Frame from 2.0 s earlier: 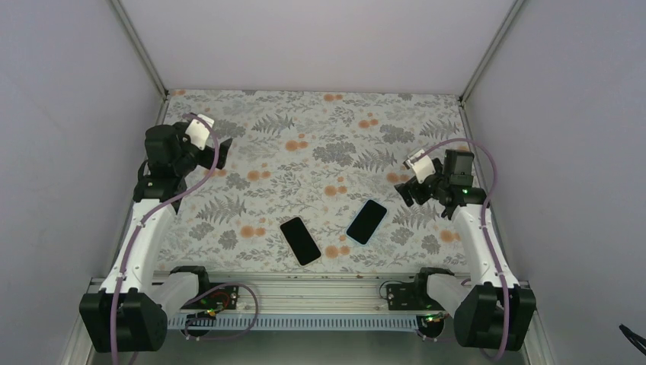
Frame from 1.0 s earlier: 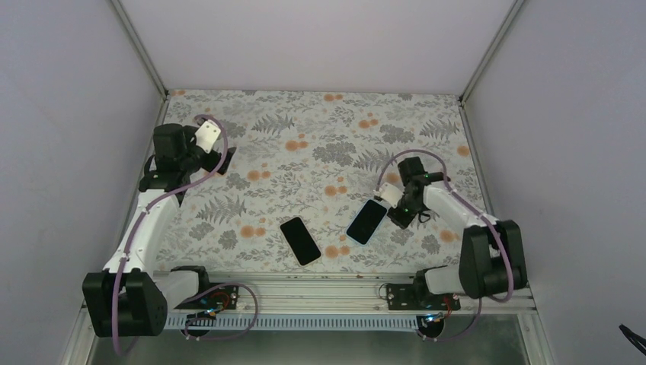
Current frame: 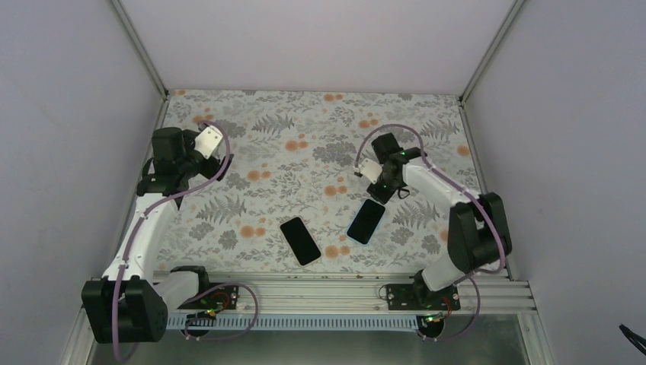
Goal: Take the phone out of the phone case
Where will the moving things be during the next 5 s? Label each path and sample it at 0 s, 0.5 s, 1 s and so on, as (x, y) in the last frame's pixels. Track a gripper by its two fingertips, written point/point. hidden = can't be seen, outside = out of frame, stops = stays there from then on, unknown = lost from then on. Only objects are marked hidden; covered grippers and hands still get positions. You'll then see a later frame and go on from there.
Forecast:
black phone: (366, 221) (365, 222) (362, 220) (336, 210) (324, 202) (324, 202) (323, 202) (322, 203) (320, 208) (318, 212) (317, 213)
light blue phone case: (366, 221) (365, 222) (362, 220) (336, 210) (324, 202) (324, 202) (323, 202) (322, 203) (320, 208) (318, 212) (317, 213)
robot's left gripper: (204, 135)/(232, 155) (205, 137)/(233, 157) (203, 143)/(231, 163) (200, 143)/(229, 163) (200, 143)/(229, 163) (196, 144)/(225, 163) (196, 146)/(225, 165) (198, 148)/(226, 167) (194, 151)/(223, 169) stops
robot's right gripper: (376, 195)/(377, 194) (387, 225)/(388, 224) (381, 220)/(381, 219) (352, 207)/(353, 205) (336, 188)/(337, 187) (312, 179)/(313, 178) (332, 164)/(332, 164) (331, 180)/(331, 179) (314, 188)/(315, 187) (311, 196)/(322, 172) (323, 221)/(332, 196)

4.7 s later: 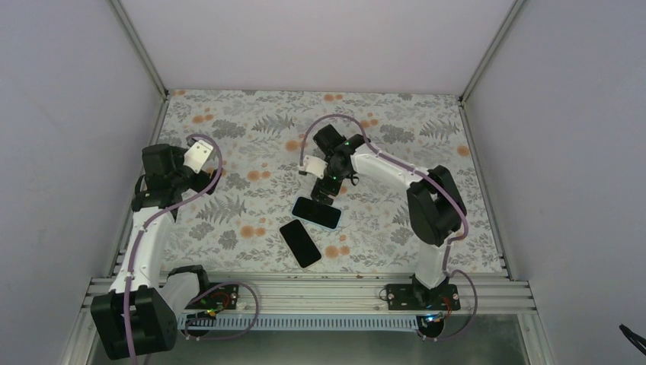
black phone: (317, 213) (317, 213) (317, 213) (317, 213) (316, 206) (308, 183) (297, 166) (288, 167) (284, 174) (290, 171) (296, 173)
light blue phone case: (317, 213) (317, 213) (317, 213) (317, 213) (316, 206) (308, 184) (297, 166) (288, 167) (284, 174) (290, 171) (297, 172)
robot's left gripper: (192, 152)/(221, 169) (193, 152)/(222, 170) (194, 154)/(223, 171) (196, 157)/(224, 174) (219, 152)/(239, 168) (248, 151)/(261, 160) (260, 161)/(267, 162) (268, 165)/(272, 164) (271, 163)/(271, 163) (277, 159)/(277, 161) (287, 166)/(287, 169)
robot's right gripper: (315, 202)/(325, 178) (322, 222)/(330, 198) (321, 229)/(329, 205) (321, 226)/(328, 204) (322, 221)/(328, 199) (314, 196)/(321, 173) (300, 177)/(307, 154) (290, 181)/(296, 157) (289, 184)/(294, 159) (317, 182)/(326, 154) (324, 195)/(331, 169)

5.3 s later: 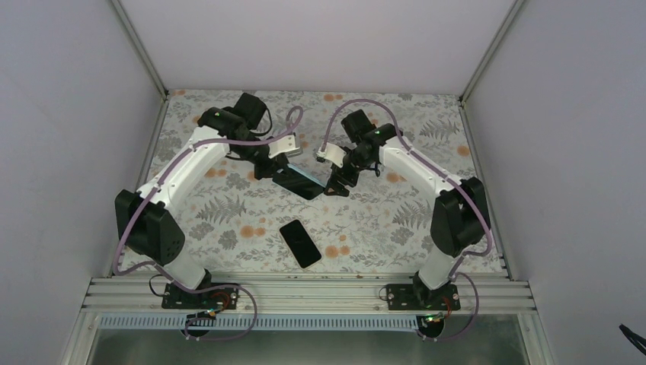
black phone: (298, 181) (302, 176) (305, 180) (310, 189) (314, 180) (315, 180) stops
light blue phone case: (299, 180) (303, 175) (306, 179) (311, 188) (315, 179) stops
robot's left gripper: (292, 173)/(292, 176) (297, 172)/(297, 176) (302, 182)/(302, 186) (304, 181)/(304, 184) (308, 174)/(308, 177) stops
robot's right gripper: (326, 193)/(334, 168) (328, 188)/(335, 166) (335, 165)/(344, 143) (347, 171)/(357, 148) (348, 193)/(358, 167) (346, 188)/(356, 162) (345, 182)/(357, 157) (347, 176)/(360, 150) (352, 187)/(363, 160) (350, 188)/(360, 161) (349, 191)/(358, 164)

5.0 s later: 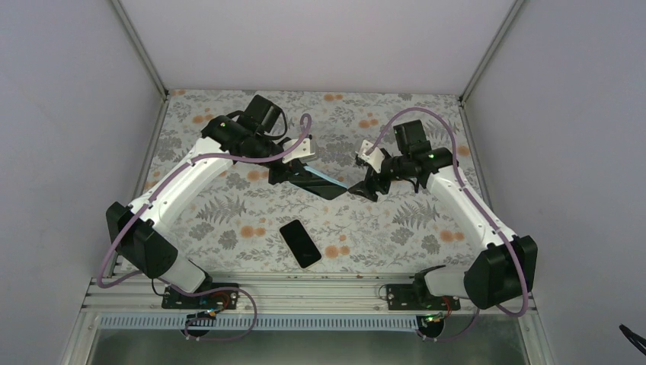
black phone: (319, 182) (319, 182) (316, 180) (314, 176) (309, 180) (303, 181) (301, 177) (295, 180) (289, 183) (287, 167) (309, 108)
light blue phone case: (320, 181) (320, 181) (317, 179) (315, 175) (310, 179) (304, 179) (302, 176) (296, 179) (290, 182) (287, 167) (309, 107)
robot's left gripper: (310, 175)/(310, 178) (310, 175)/(310, 178) (309, 173)/(309, 177) (308, 170)/(308, 174) (305, 172)/(305, 176) (296, 170)/(296, 173) (295, 164)/(296, 167) (290, 165)/(291, 169) (285, 171)/(286, 174) (278, 94)/(296, 129) (258, 47)/(289, 88)
robot's right gripper: (349, 190)/(358, 164) (348, 191)/(357, 164) (346, 185)/(356, 160) (344, 178)/(355, 153) (329, 183)/(336, 156) (319, 187)/(315, 161) (312, 179)/(310, 161) (305, 180)/(304, 171) (301, 185)/(301, 184) (299, 174)/(298, 173) (318, 118)/(319, 117)

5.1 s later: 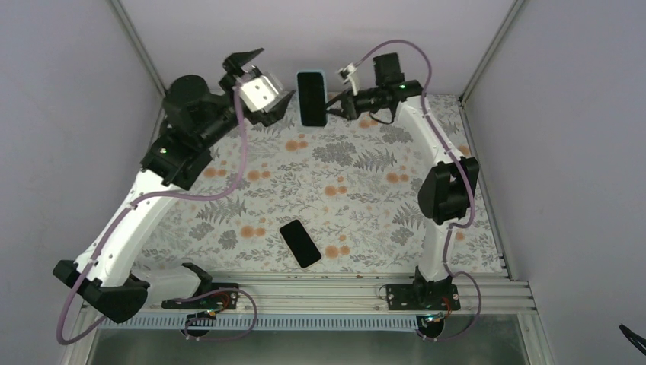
black phone: (312, 99) (323, 76) (325, 75) (325, 74) (327, 72) (327, 73) (327, 77) (328, 77) (327, 79) (287, 85) (249, 118)
light blue phone case: (312, 98) (323, 76) (325, 75) (325, 74) (327, 72) (327, 73) (327, 77) (328, 77) (327, 79) (356, 108) (376, 142)
robot's left gripper: (263, 51)/(293, 91) (311, 86)/(330, 119) (310, 78)/(332, 107) (310, 80)/(332, 109) (312, 81)/(332, 101) (315, 90)/(326, 98) (320, 93)/(326, 98) (317, 93)/(321, 96) (319, 95)/(320, 96) (294, 108)/(295, 109) (225, 146)/(225, 148)
robot's right gripper: (322, 111)/(322, 110) (332, 88)/(332, 88) (334, 90)/(334, 89) (334, 90)/(334, 90) (335, 86)/(335, 85) (332, 87)/(332, 86) (332, 96)/(332, 95) (331, 101)/(332, 101) (332, 100)/(333, 99) (362, 112)/(363, 112) (383, 167)/(384, 167)

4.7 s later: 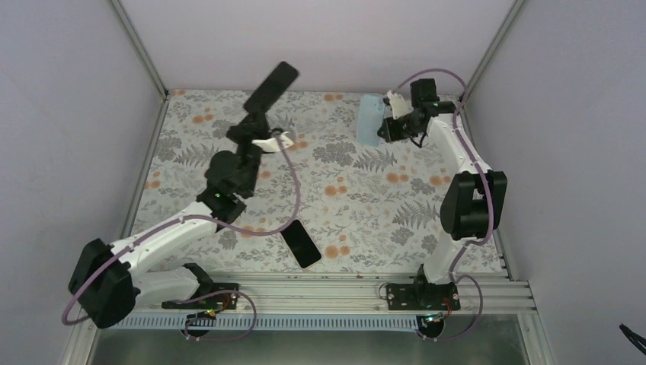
black phone: (271, 88) (238, 133) (222, 172) (226, 180) (232, 185) stops
light blue phone case: (369, 120) (379, 153) (385, 174) (384, 180) (382, 185) stops
black phone with pale rim: (300, 243) (300, 243) (300, 243) (300, 243) (300, 243) (301, 242) (306, 237) (315, 227) (323, 218) stops
robot's left gripper: (260, 105)/(262, 106) (216, 154)/(217, 156) (218, 178)/(218, 179) (223, 179)/(224, 203) (240, 171)/(244, 203) (244, 125)/(260, 157) (243, 126)/(261, 155) (242, 129)/(260, 158) (242, 130)/(260, 159) (243, 131)/(262, 159) (238, 135)/(259, 162)
robot's right gripper: (378, 133)/(379, 133) (389, 177)/(390, 176) (395, 185)/(397, 185) (401, 189)/(416, 188) (401, 170)/(428, 158) (320, 236)/(327, 207) (296, 286)/(292, 263) (300, 281)/(298, 259) (322, 252)/(326, 230) (324, 233)/(325, 203) (323, 215)/(326, 189)

